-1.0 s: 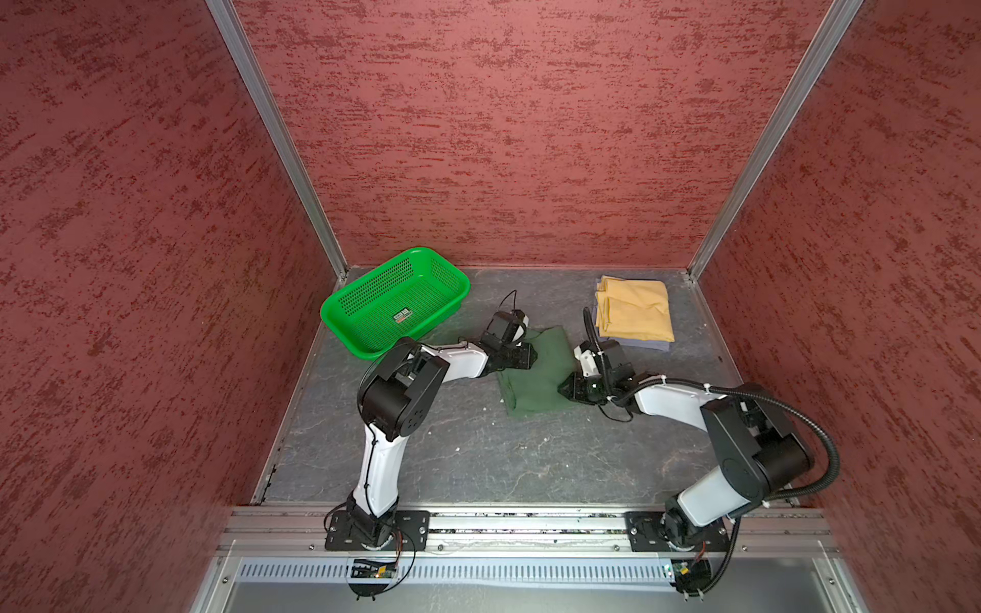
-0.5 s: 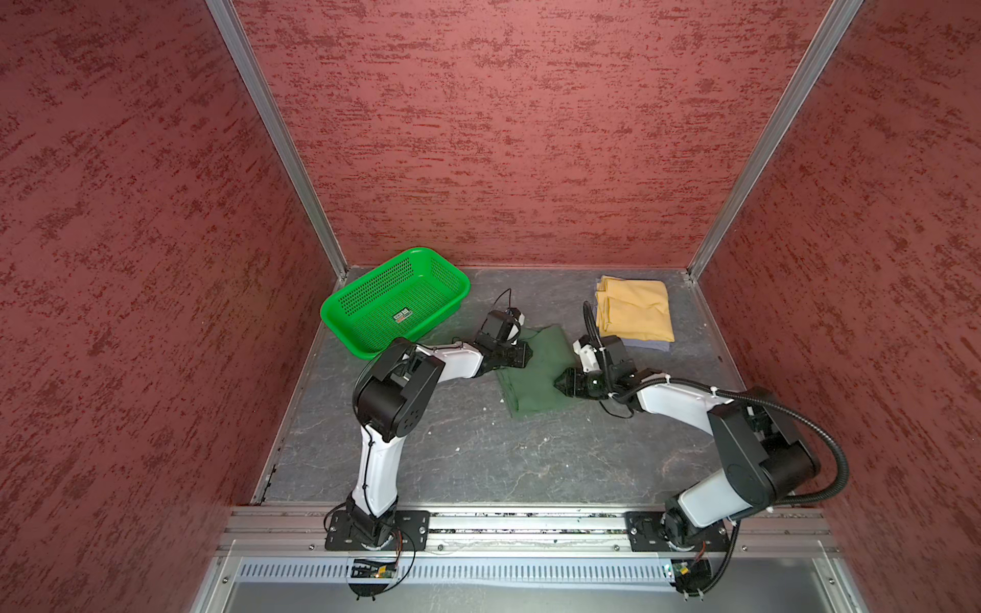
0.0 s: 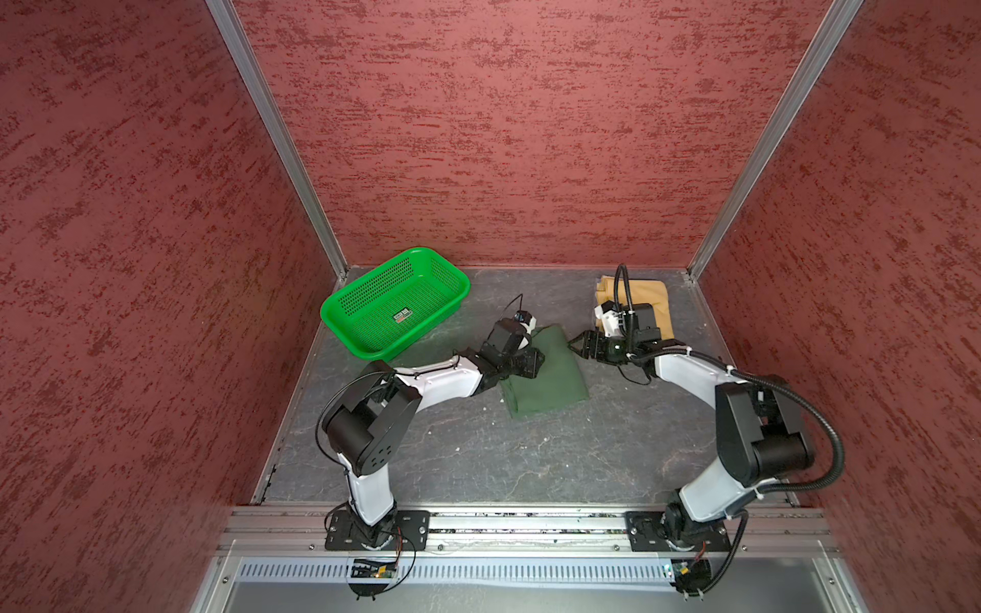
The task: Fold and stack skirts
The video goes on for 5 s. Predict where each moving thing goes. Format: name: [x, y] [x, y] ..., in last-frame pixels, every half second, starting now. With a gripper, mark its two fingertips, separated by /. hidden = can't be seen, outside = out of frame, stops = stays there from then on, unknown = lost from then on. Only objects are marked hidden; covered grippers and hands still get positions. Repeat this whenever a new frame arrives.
green skirt: [544, 372] [544, 370] [544, 369] [544, 369] [540, 369] [540, 369] [562, 325] [610, 299] [632, 294] [635, 305] [635, 306]
robot's left gripper: [532, 355]/[544, 358] [522, 385]/[533, 387] [521, 386]/[532, 387] [522, 385]/[532, 386] [522, 384]/[532, 385] [519, 383]/[529, 384] [500, 371]/[512, 373] [499, 376]/[510, 377] [501, 377]/[512, 378] stops
robot's right gripper: [568, 344]/[586, 349] [574, 358]/[590, 364] [568, 362]/[583, 366] [552, 362]/[564, 363] [545, 364]/[550, 364] [549, 364]/[550, 364] [574, 316]/[576, 316] [617, 286]/[619, 286] [650, 282]/[651, 283] [654, 300]/[663, 302] [656, 292]/[687, 301]

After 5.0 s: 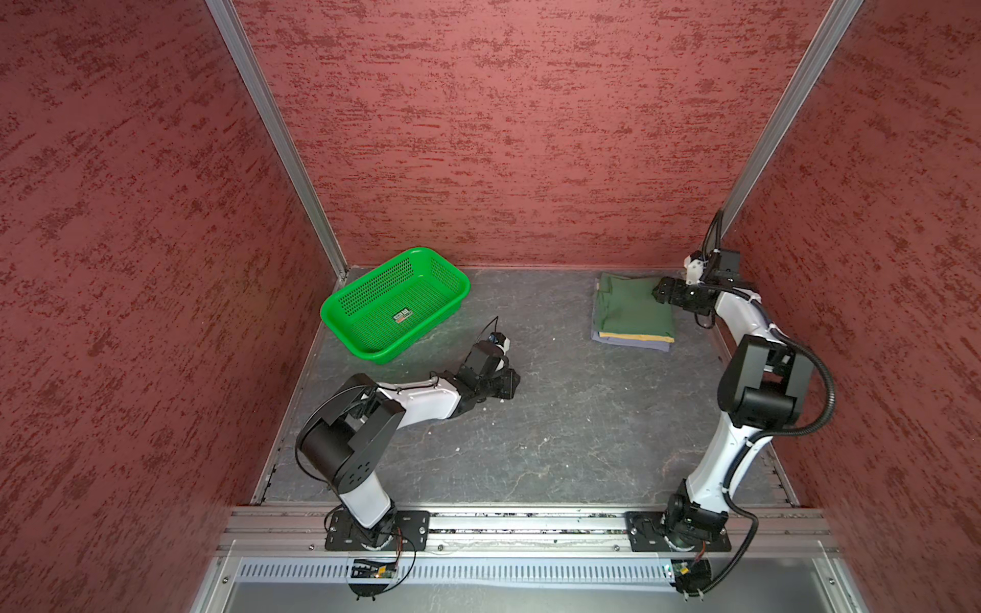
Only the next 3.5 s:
robot's left gripper: [508, 378]/[519, 380] [509, 376]/[521, 377] [509, 376]/[520, 378] [475, 355]/[500, 358] [427, 357]/[462, 358] [409, 343]/[447, 346] [386, 344]/[423, 344] [384, 336]/[420, 335]
robot's right gripper: [656, 292]/[687, 301] [646, 284]/[670, 295] [642, 301]/[663, 314] [654, 294]/[681, 305] [629, 347]/[662, 355] [638, 338]/[674, 343] stops

